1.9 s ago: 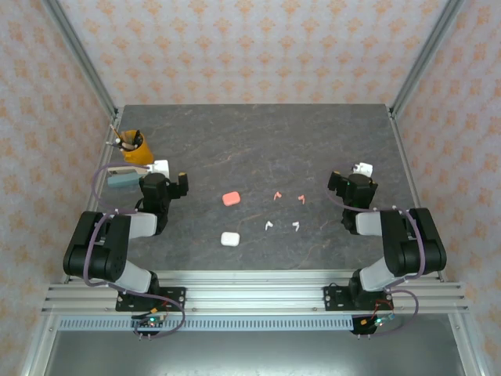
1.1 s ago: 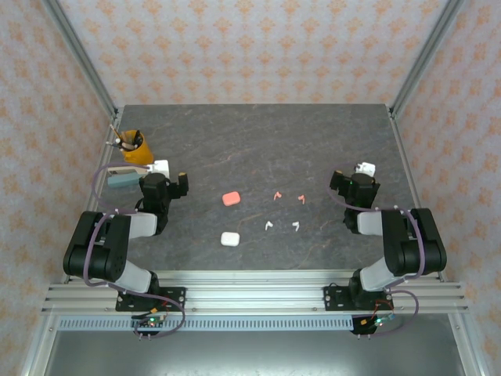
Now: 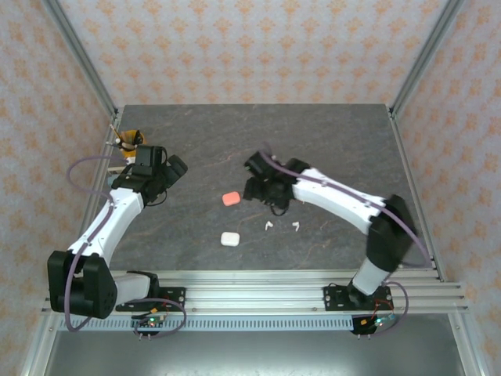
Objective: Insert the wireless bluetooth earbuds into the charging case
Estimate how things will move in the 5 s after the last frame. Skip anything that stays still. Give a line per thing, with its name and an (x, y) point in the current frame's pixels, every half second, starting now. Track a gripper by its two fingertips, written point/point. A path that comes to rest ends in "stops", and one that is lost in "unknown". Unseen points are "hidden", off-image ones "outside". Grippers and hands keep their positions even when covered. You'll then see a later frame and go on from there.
white charging case: (230, 239) (230, 239) (230, 239) (230, 239) (230, 239) (229, 239) (231, 234) (237, 223) (243, 207) (241, 200) (238, 198)
robot's left gripper: (158, 187)/(179, 168) (156, 188)/(176, 168) (157, 188)/(177, 169) (157, 187)/(177, 168) (158, 187)/(178, 167) (159, 187)/(178, 167) (160, 189)/(180, 170) (170, 204)/(187, 184) (190, 219)/(206, 202) (211, 212)/(226, 204) (222, 209)/(233, 205)
robot's right gripper: (252, 195)/(276, 201) (220, 223)/(247, 227) (219, 232)/(244, 235) (219, 239)/(243, 241) (220, 239)/(241, 241) (223, 238)/(240, 240) (225, 235)/(241, 237) (232, 220)/(247, 224) (241, 201)/(254, 208) (238, 194)/(251, 203) (234, 192)/(245, 202)

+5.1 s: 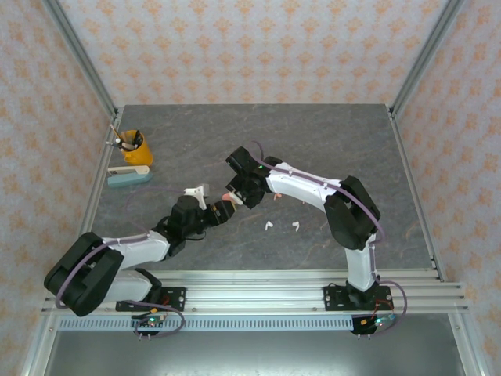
white charging case: (237, 197) (236, 197) (236, 197) (236, 197) (236, 196) (235, 195) (236, 189) (237, 178) stops
robot's left gripper: (223, 209)/(234, 205) (227, 201)/(237, 198) (231, 199)/(240, 196) (233, 197)/(240, 195) (233, 196)/(238, 194) (235, 193)/(238, 192) (234, 192)/(237, 191) (229, 177)/(232, 176) (236, 177)/(239, 177) stops
robot's right gripper: (233, 191)/(245, 201) (232, 192)/(244, 202) (233, 193)/(244, 203) (232, 191)/(243, 202) (232, 189)/(242, 200) (232, 187)/(242, 198) (236, 174)/(251, 193) (258, 171)/(278, 176) (249, 183)/(264, 183) (245, 181)/(259, 182) (254, 174)/(268, 177)

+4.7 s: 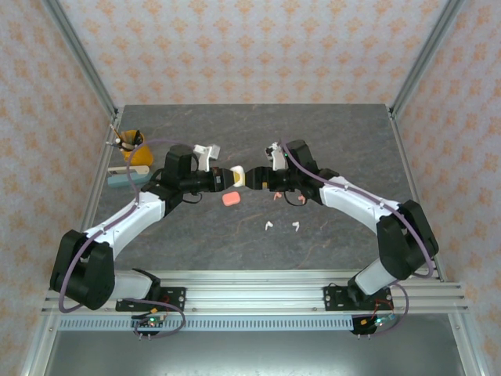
white charging case: (237, 176) (240, 176) (243, 176) (246, 171) (248, 171) (248, 170) (249, 168) (253, 172) (255, 170) (256, 164) (257, 157)
robot's left gripper: (236, 177)/(238, 177) (236, 177)/(238, 177) (240, 177)/(242, 177) (244, 174)/(246, 173) (247, 172)/(248, 172) (247, 171)/(249, 171) (245, 173)/(253, 172) (238, 157)/(254, 160) (237, 155)/(252, 157) (249, 158)/(257, 158) (253, 158)/(257, 157)
robot's right gripper: (244, 181)/(259, 182) (260, 174)/(274, 179) (257, 170)/(264, 173) (254, 174)/(260, 177) (254, 176)/(258, 178) (253, 174)/(254, 175) (255, 174)/(256, 174) (262, 175)/(262, 175) (265, 172)/(265, 172) (266, 162)/(266, 162) (264, 159)/(264, 159)

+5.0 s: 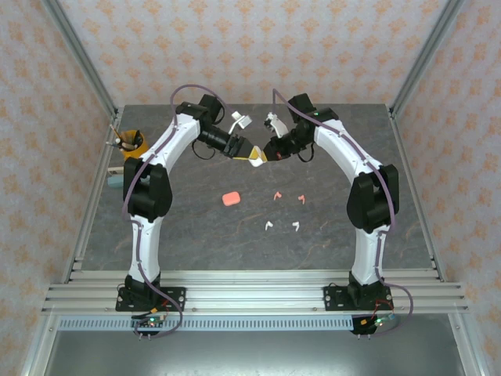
white charging case: (257, 157) (257, 158) (258, 158) (248, 163) (238, 164) (225, 167) (222, 169) (222, 166) (218, 163) stops
robot's left gripper: (253, 158)/(257, 157) (257, 163)/(260, 162) (258, 164)/(259, 163) (253, 171)/(254, 171) (236, 163)/(240, 164) (222, 169)/(227, 171) (225, 172)/(229, 174) (225, 166)/(229, 170) (221, 162)/(226, 165) stops
robot's right gripper: (264, 159)/(264, 159) (264, 160)/(264, 160) (264, 160)/(264, 160) (271, 150)/(282, 149) (291, 165)/(304, 171) (282, 196)/(297, 204) (269, 212)/(288, 219) (267, 210)/(285, 218) (264, 212)/(281, 221) (263, 215)/(278, 223) (262, 219)/(276, 226)

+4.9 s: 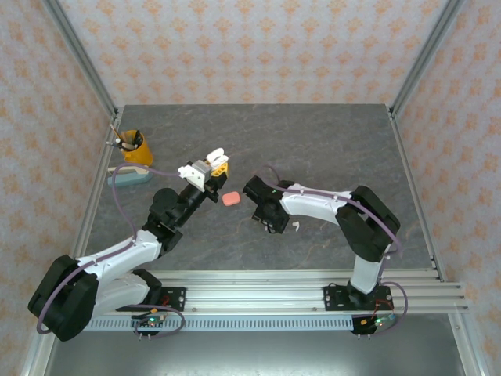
white charging case: (218, 161) (218, 161) (218, 161) (218, 161) (218, 161) (218, 160) (218, 159) (222, 155) (228, 151) (233, 146) (234, 144)
robot's left gripper: (220, 160)/(225, 163) (220, 160)/(225, 163) (220, 160)/(225, 163) (220, 160)/(225, 163) (220, 160)/(226, 163) (221, 159)/(226, 162) (221, 158)/(226, 162) (223, 155)/(228, 159) (230, 152)/(235, 156) (238, 145)/(243, 149) (239, 142)/(244, 146)
robot's right gripper: (262, 218)/(276, 226) (263, 221)/(275, 227) (264, 222)/(275, 227) (266, 223)/(275, 227) (267, 224)/(274, 227) (267, 222)/(273, 224) (270, 212)/(277, 215) (278, 185)/(285, 187) (274, 143)/(282, 145) (248, 135)/(254, 136) (234, 136)/(240, 136)

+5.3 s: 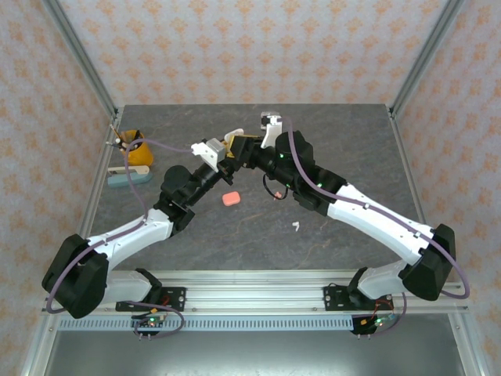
robot's right gripper: (232, 138)/(238, 138) (232, 137)/(238, 137) (233, 138)/(238, 138) (233, 141)/(238, 140) (232, 138)/(236, 138) (231, 140)/(236, 140) (234, 145)/(239, 144) (233, 148)/(242, 147) (231, 147)/(247, 147) (278, 142)/(297, 149) (290, 167)/(306, 174)

